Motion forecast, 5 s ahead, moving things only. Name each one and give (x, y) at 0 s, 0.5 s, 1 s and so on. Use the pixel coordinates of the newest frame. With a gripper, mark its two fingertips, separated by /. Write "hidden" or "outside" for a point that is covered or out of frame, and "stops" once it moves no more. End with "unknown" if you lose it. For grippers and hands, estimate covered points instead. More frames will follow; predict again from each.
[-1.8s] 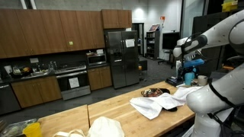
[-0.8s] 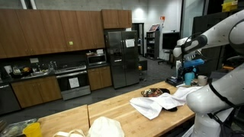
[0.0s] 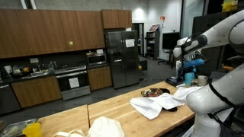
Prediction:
gripper: (195, 78)/(184, 81) (195, 78)/(184, 81) (195, 78)/(184, 81) (195, 78)/(184, 81) (195, 78)/(184, 81) (195, 78)/(184, 81) (195, 80)/(186, 83) (192, 83)/(185, 87) (189, 85)/(184, 89) (183, 86)/(183, 90) (176, 85)/(177, 90)

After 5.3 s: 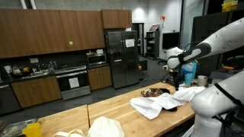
white cloth: (172, 101) (172, 101) (172, 101) (172, 101) (172, 101) (171, 101) (170, 101) (168, 101) (161, 102) (157, 105) (142, 107)
gripper: (175, 85)/(177, 91) (169, 90)/(170, 95) (167, 91)/(168, 96) (166, 96)/(166, 101) (161, 97)/(161, 102) (153, 98)/(152, 103) (152, 102)/(152, 104) (146, 101)/(146, 101) (132, 88)/(131, 89) (117, 87)/(117, 87) (115, 87)/(115, 87)

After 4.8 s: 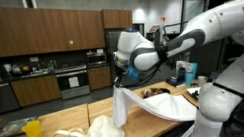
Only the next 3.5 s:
white cloth: (154, 107) (124, 108) (93, 110) (92, 113) (99, 118) (105, 119) (109, 120) (109, 122)
gripper: (117, 87)/(117, 87) (95, 82)/(95, 82) (62, 66)/(62, 66) (54, 67)/(54, 67) (70, 79)/(70, 79) (89, 73)/(88, 73) (94, 82)/(94, 82) (93, 85)/(93, 85)

